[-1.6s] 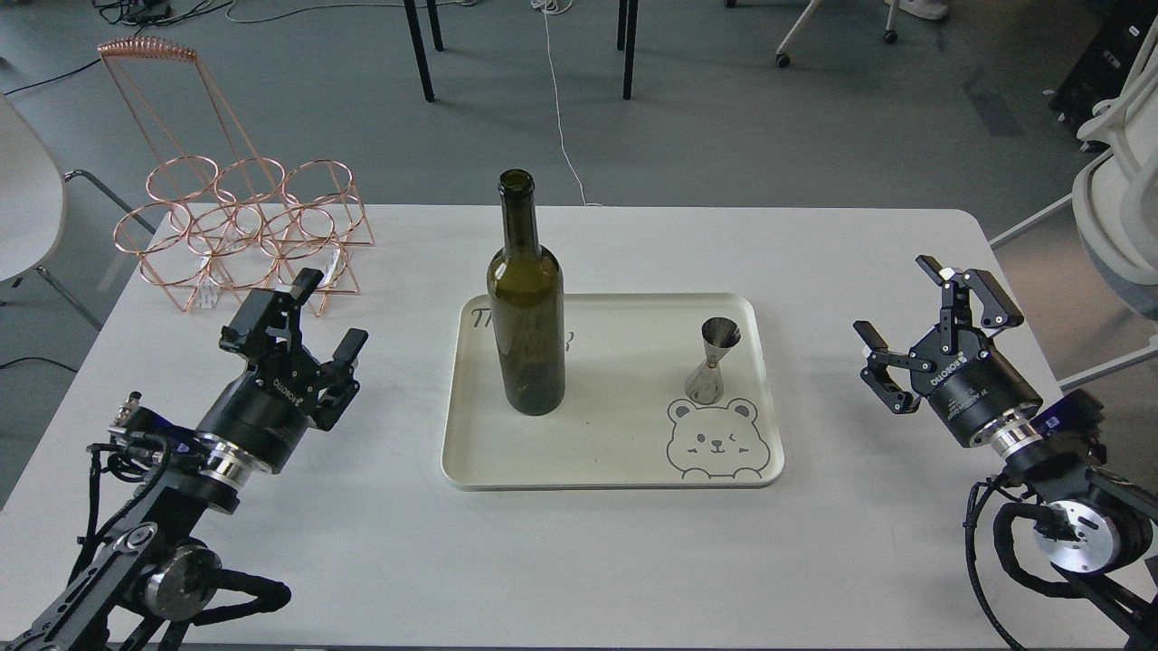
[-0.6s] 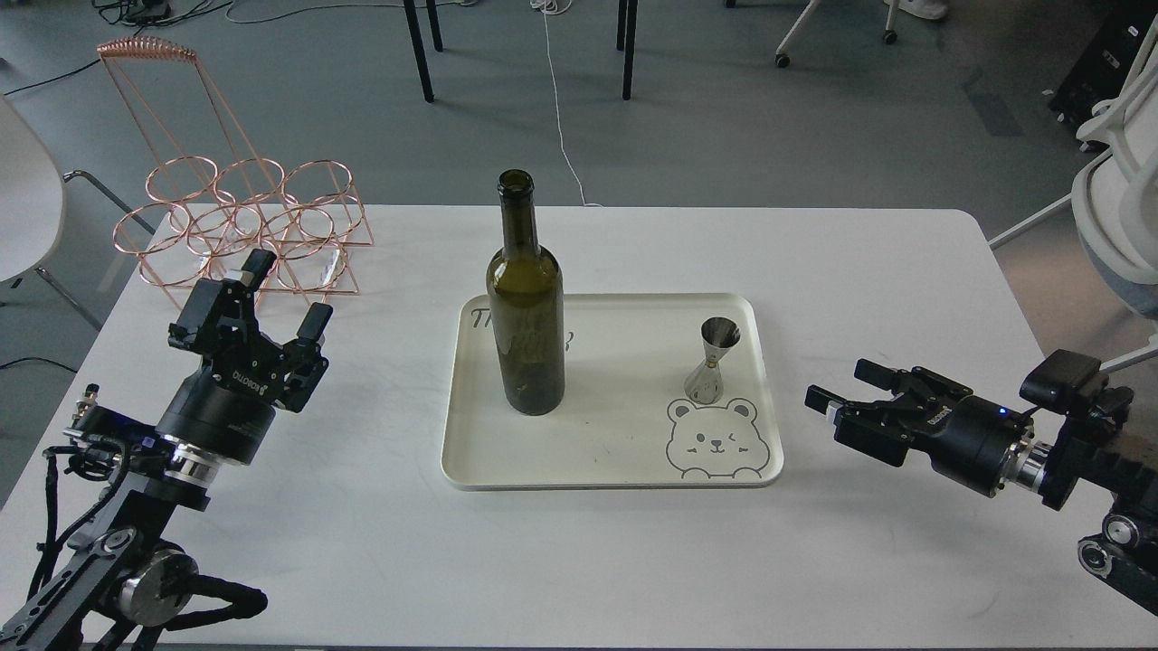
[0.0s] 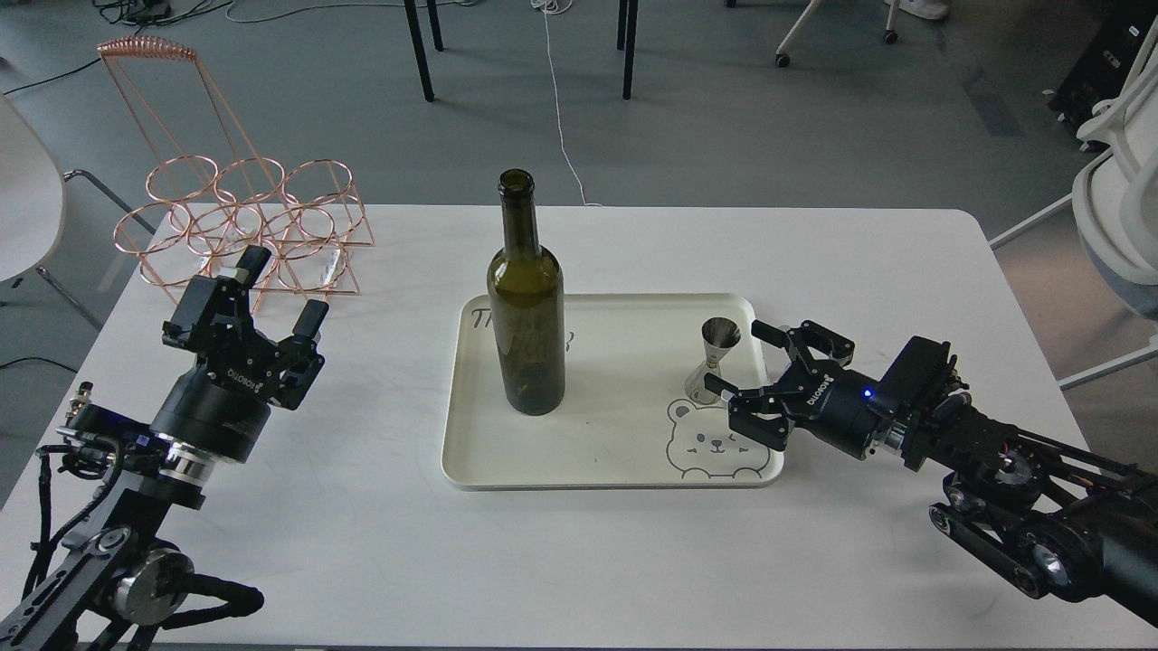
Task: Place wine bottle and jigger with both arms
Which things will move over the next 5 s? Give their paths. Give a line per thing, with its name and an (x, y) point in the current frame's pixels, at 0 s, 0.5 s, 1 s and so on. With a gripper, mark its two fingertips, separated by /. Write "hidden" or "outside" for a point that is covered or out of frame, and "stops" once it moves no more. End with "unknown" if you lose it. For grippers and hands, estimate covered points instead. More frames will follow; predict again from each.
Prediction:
steel jigger: (713, 360) (745, 335) (776, 311) (843, 288) (884, 314) (912, 336) (909, 342) (912, 344) (912, 344) (912, 344) hidden
robot's left gripper: (258, 247)/(318, 297) (256, 245)/(317, 294) (256, 243)/(316, 293) (257, 243)/(318, 292) (259, 239)/(321, 288) (259, 239)/(321, 289) (259, 238)/(321, 288) (259, 236)/(322, 286) (259, 204)/(316, 257) (451, 237)/(415, 215) (533, 224)/(485, 179)
robot's right gripper: (704, 380)/(746, 333) (677, 359)/(692, 343) (682, 333)/(688, 327) (819, 261)/(827, 257) (894, 300)/(905, 297) (875, 317)/(897, 310) (872, 325)/(919, 311) (944, 387)/(1003, 365) (949, 202)/(963, 239) (889, 225)/(858, 290) (892, 233)/(860, 298)

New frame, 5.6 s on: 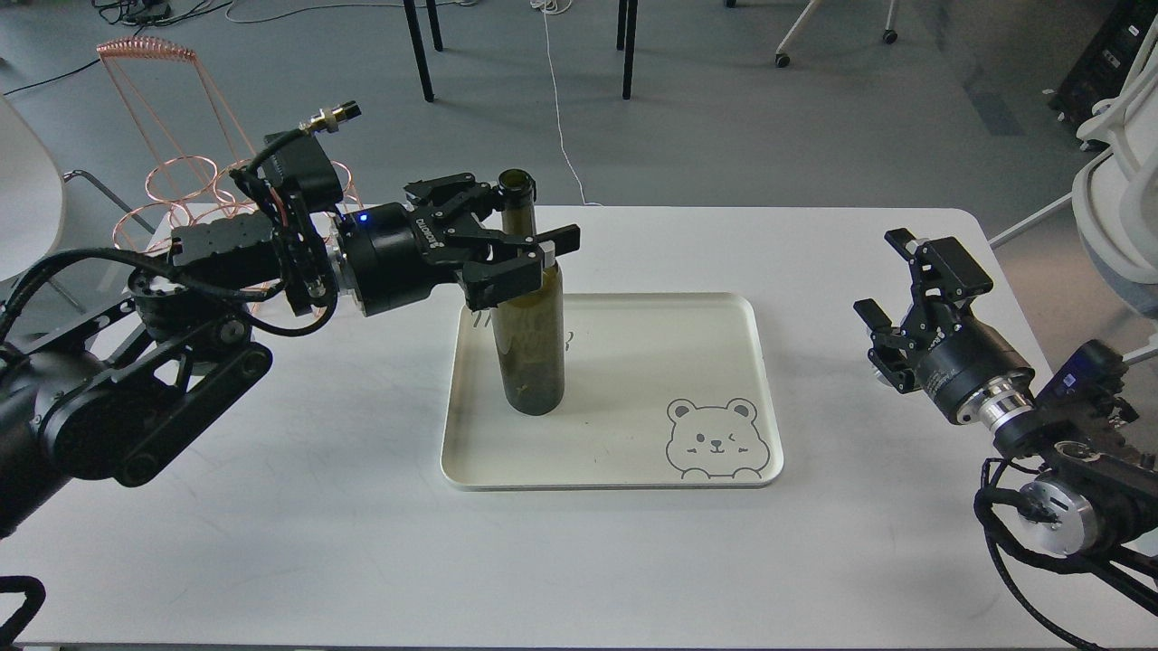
dark green wine bottle: (527, 306) (521, 256) (474, 175) (301, 74) (263, 106) (256, 120) (265, 142) (276, 165) (285, 188) (283, 197) (279, 195)
robot's left gripper: (580, 226)/(546, 192) (583, 195)/(578, 190) outside outside outside outside outside (279, 40)/(261, 32) (297, 75)/(270, 66) (301, 79)/(233, 60) (212, 128)/(146, 119)

